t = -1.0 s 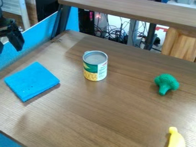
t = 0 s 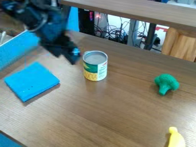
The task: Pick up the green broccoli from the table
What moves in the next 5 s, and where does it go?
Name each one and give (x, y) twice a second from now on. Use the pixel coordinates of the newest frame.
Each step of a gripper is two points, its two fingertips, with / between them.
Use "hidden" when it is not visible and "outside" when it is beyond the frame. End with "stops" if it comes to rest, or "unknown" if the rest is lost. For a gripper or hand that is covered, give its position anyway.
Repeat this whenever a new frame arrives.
green toy broccoli: (167, 84) (167, 84) (167, 84) (167, 84) (167, 84) (167, 84) (172, 83) (172, 80) (166, 74) (154, 71) (115, 79)
black robot gripper: (73, 64)/(58, 57) (129, 83)/(113, 74) (157, 93)/(141, 82) (165, 97)/(149, 84) (167, 102)/(152, 88) (172, 102)/(157, 90) (176, 98)/(164, 89) (173, 93)/(164, 89) (167, 89)/(158, 85) (155, 87)/(146, 85) (116, 94)/(108, 94)

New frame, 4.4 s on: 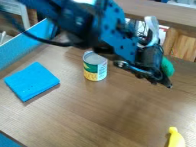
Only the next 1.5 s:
green toy broccoli: (162, 69) (123, 77) (83, 86) (44, 94)
black robot gripper: (162, 85)/(154, 83) (124, 93)/(116, 92) (85, 100)/(77, 102) (46, 107)/(39, 111)

